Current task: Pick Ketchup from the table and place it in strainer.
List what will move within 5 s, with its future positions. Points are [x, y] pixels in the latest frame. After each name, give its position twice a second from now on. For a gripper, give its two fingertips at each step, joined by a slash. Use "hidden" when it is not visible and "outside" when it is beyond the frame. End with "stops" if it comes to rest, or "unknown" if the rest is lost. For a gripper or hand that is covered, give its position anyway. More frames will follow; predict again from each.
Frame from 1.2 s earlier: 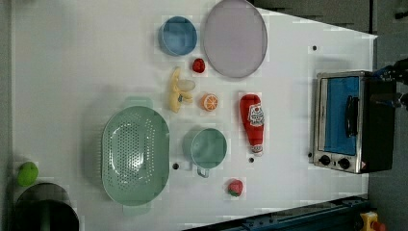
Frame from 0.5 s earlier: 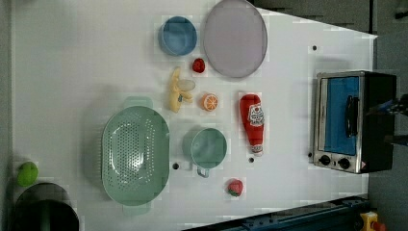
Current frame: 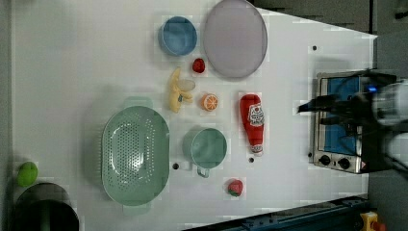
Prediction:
red ketchup bottle: [253, 122] [253, 122] [253, 122] [251, 126] [259, 123] [268, 117] [278, 112] [200, 146] [157, 161] [129, 151] [131, 151]
black robot gripper: [298, 110]/[320, 122] [267, 119]/[289, 121] [253, 119]/[274, 120] [240, 126]/[262, 126] [244, 123]/[267, 124] [251, 117]/[277, 119] [259, 110]/[286, 115] [182, 147]/[209, 153] [139, 158]/[164, 160] [158, 148]/[182, 152] [242, 125]/[270, 140]

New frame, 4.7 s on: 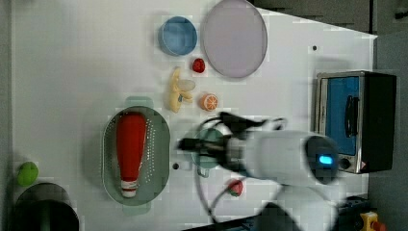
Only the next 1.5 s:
black robot gripper: [177, 145]/[201, 151] [293, 110]/[323, 132] [389, 88]/[397, 120] [406, 72]/[398, 103]

